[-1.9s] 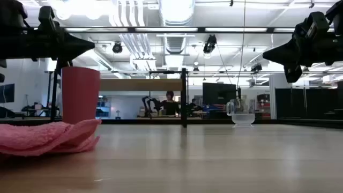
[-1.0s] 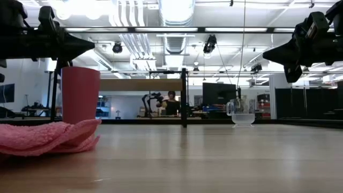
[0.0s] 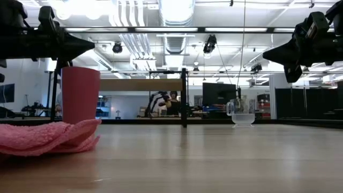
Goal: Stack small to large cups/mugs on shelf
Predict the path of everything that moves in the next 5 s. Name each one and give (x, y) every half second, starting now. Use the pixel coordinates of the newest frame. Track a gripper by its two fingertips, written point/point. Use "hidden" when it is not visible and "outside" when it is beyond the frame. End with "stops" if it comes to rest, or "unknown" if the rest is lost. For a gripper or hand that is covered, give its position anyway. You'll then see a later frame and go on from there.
robot's left gripper: (94, 47)/(94, 47) (94, 47)/(94, 47) (94, 47)/(94, 47) (94, 49)/(94, 49) (95, 26)/(95, 26) (87, 14)/(87, 14) (86, 29)/(86, 29) (87, 33)/(85, 27) (94, 40)/(92, 35) (124, 26)/(123, 20) (121, 25)/(121, 19)
robot's right gripper: (263, 56)/(263, 56) (263, 56)/(263, 56) (262, 57)/(262, 57) (262, 53)/(262, 53) (263, 15)/(263, 15) (247, 15)/(247, 15) (223, 24)/(223, 25) (212, 41)/(212, 41) (212, 43)/(212, 43) (217, 26)/(217, 26) (217, 26)/(217, 26)

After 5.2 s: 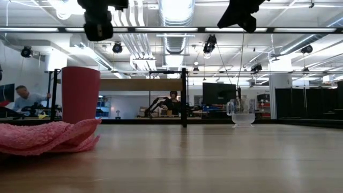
tall pink cup: (80, 100) (80, 100) (80, 100) (80, 100) (80, 100) (79, 98) (82, 76) (93, 46) (97, 46) (92, 53) (91, 59)
robot's left gripper: (105, 19)/(104, 12) (89, 42)/(89, 37) (85, 71)/(85, 68) (93, 56)/(93, 53) (88, 69)/(88, 67) (88, 68)/(88, 68) (81, 46)/(81, 46) (98, 12)/(98, 12) (97, 28)/(97, 28) (96, 36)/(96, 36) (95, 40)/(95, 40)

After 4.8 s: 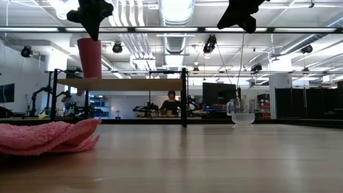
robot's left gripper: (95, 40)/(95, 40) (96, 42)/(96, 42) (98, 47)/(98, 47) (97, 44)/(97, 44) (97, 44)/(97, 44) (97, 44)/(97, 44) (96, 44)/(98, 44) (105, 29)/(107, 27) outside outside outside
robot's right gripper: (218, 29)/(218, 29) (218, 29)/(218, 29) (218, 29)/(218, 29) (218, 29)/(218, 29) (218, 29)/(218, 29) (218, 29)/(218, 29) (218, 29)/(218, 29) (218, 29)/(218, 29) (217, 28)/(217, 28) (211, 7)/(212, 8) (245, 23)/(245, 26)

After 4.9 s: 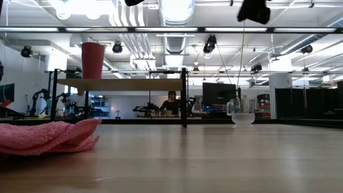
robot's right gripper: (239, 21)/(239, 22) (257, 25)/(259, 31) outside outside outside outside outside outside outside outside outside

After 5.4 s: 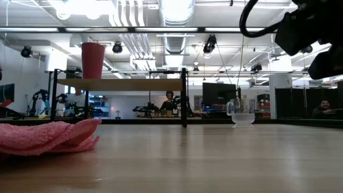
red mug: hidden hidden (262, 26) (216, 15) (170, 5) (153, 1) (153, 3) (153, 4) (147, 9) (141, 14) (137, 19)
robot's left gripper: outside outside outside outside outside outside outside (132, 1)/outside (129, 0)/outside outside (115, 19)/(118, 18)
robot's right gripper: outside (338, 34)/(338, 34) (241, 41)/(241, 41) (177, 8)/(177, 8) outside (161, 0)/(161, 1) (157, 1)/(158, 2) outside (155, 0)/(155, 1) (145, 26)/(145, 26) (141, 21)/(141, 21)

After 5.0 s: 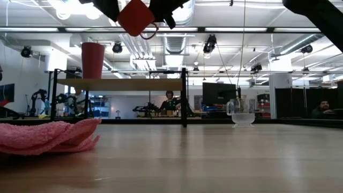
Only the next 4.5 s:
red mug: (137, 19) (138, 19) (149, 32) (156, 45) (161, 58) (164, 59) (163, 58) (161, 58) (159, 61) (158, 61)
robot's left gripper: (115, 19)/(118, 18) (114, 31)/(117, 30) (115, 27)/(118, 26) (117, 4)/(120, 1) (122, 10)/(125, 8) (123, 10)/(125, 8) (126, 7)/(129, 4) stops
robot's right gripper: (141, 21)/(141, 21) (141, 22)/(141, 22) (152, 36)/(152, 36) (162, 49)/(163, 49) (163, 56)/(163, 57) (164, 58)/(164, 58) (165, 58)/(165, 58) (162, 58)/(162, 59) (159, 61)/(159, 61) (158, 59)/(158, 60)

